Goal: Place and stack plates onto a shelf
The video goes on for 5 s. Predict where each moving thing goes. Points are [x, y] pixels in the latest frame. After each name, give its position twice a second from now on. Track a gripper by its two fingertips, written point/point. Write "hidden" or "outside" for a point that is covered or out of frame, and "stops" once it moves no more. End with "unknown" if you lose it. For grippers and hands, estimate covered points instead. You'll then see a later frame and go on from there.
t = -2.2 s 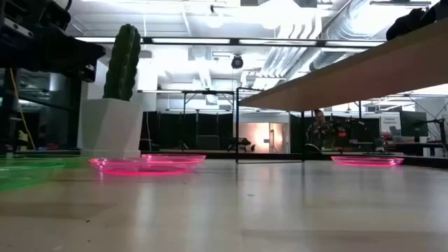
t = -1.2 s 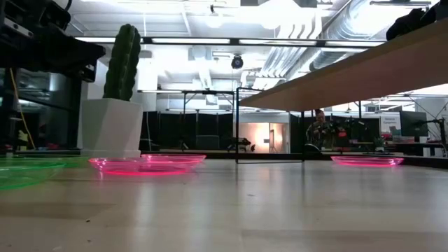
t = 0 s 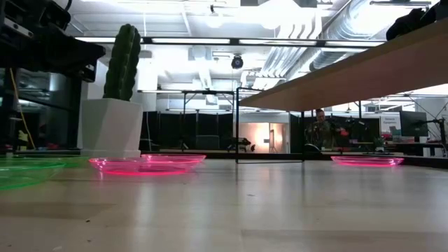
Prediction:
robot's right gripper: [352, 72]/[352, 72] [352, 72]/[352, 72] [352, 72]/[352, 72] [352, 72]/[352, 72] [352, 72]/[352, 72] [352, 72]/[352, 72] [352, 72]/[352, 72] [352, 72]/[352, 72] [357, 25]/[357, 25] [358, 28]/[358, 28] [343, 79]/[349, 80]

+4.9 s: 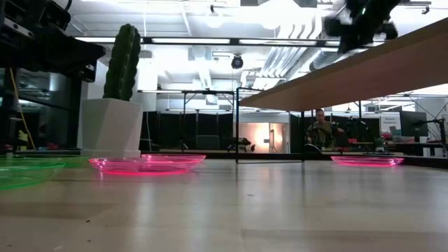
pink translucent plate: [367, 161] [367, 161] [367, 161] [367, 161] [367, 161] [370, 155] [359, 160] [349, 157] stops
robot's right gripper: [339, 63]/[344, 63] [372, 118]/[382, 118] [396, 148]/[409, 148] [403, 162]/[417, 163] [398, 167]/[412, 170] [405, 170]/[406, 170] [391, 164]/[391, 164] [378, 148]/[378, 148] [396, 154]/[396, 154] [386, 147]/[391, 149] [375, 155]/[390, 160]

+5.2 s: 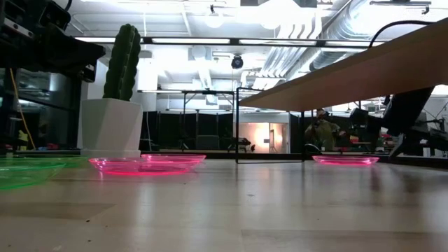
pink translucent plate: [346, 160] [346, 160] [346, 160] [344, 159] [343, 159] [339, 146] [334, 134] [326, 112] [312, 77] [298, 42] [290, 62]
robot's right gripper: [374, 159]/[388, 164] [370, 163]/[383, 168] [368, 162]/[382, 167] [372, 167]/[377, 169] [372, 167]/[372, 167] [362, 150]/[362, 150] [358, 135]/[358, 135] [358, 117]/[358, 117] [340, 77]/[340, 77] [317, 52]/[317, 52] [309, 77]/[309, 77]

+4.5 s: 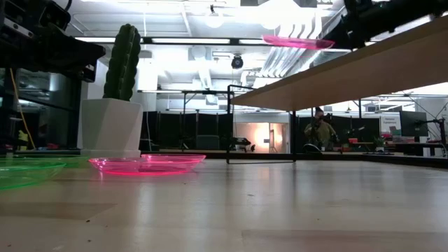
pink translucent plate: [298, 42] [290, 62] [282, 81] [280, 86] stops
green translucent plate: [53, 162] [53, 162] [53, 162] [53, 162] [53, 162] [53, 162] [53, 162] [53, 162] [53, 162] [54, 160] [58, 153]
robot's left gripper: [105, 53]/[105, 53] [105, 53]/[105, 53] [105, 53]/[105, 53] [105, 53]/[105, 53] [105, 53]/[105, 53] [105, 53]/[105, 53] [110, 4]/[110, 4] [123, 74]/[122, 63] [70, 148]/[77, 146] [70, 164]/[79, 166] [68, 156]/[72, 158]
robot's right gripper: [317, 52]/[317, 52] [309, 77]/[309, 77] [307, 87]/[307, 87] [307, 85]/[309, 86] [286, 29]/[287, 41] [290, 15]/[288, 29] [289, 16]/[288, 29] [290, 17]/[289, 30] [292, 25]/[291, 37] stops

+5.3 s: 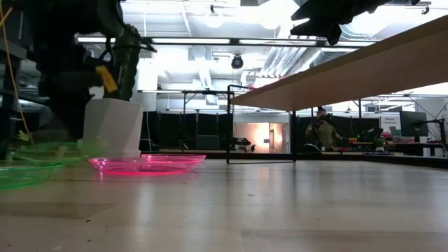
green translucent plate: [60, 149] [127, 80] [216, 27] [295, 18] [369, 30] [369, 39] [368, 49] [368, 56] stops
robot's left gripper: [79, 135]/[80, 136] [132, 50]/[132, 50] [203, 3]/[203, 3] outside [342, 25]/[342, 25] [346, 53]/[346, 53] [343, 46]/[342, 54] [237, 66]/[233, 64] [163, 29]/[159, 22] [156, 16]/[152, 9] [156, 18]/[153, 11]
robot's right gripper: [291, 27]/[291, 39] [290, 25]/[290, 37] outside/[294, 7] outside outside outside outside outside/[300, 5] [297, 7]/[302, 16] [314, 59]/[318, 64] [325, 18]/[321, 29]

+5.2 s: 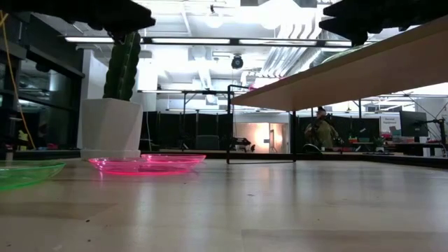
pink translucent plate: [144, 166] [144, 166] [144, 166] [150, 166] [155, 167] [160, 167] [159, 166] [158, 165] [191, 134] [232, 95] [274, 56]
robot's left gripper: [155, 23]/[151, 16] [125, 91]/[124, 84] [102, 149]/[109, 143] [106, 162]/[114, 156] [118, 164]/[125, 158] [124, 160]/[132, 153] [132, 168]/[140, 161] [139, 165]/[139, 164] [150, 98]/[150, 98] [199, 36]/[199, 36] [251, 50]/[251, 50]
robot's right gripper: [324, 20]/[320, 31] [322, 25]/[320, 36] [323, 32]/[320, 42] [323, 34]/[321, 45] [323, 34]/[321, 45] [323, 35]/[321, 45] [323, 35]/[321, 45] [323, 35]/[321, 45] [324, 40]/[322, 51] [322, 33]/[320, 44] [316, 34]/[315, 44]

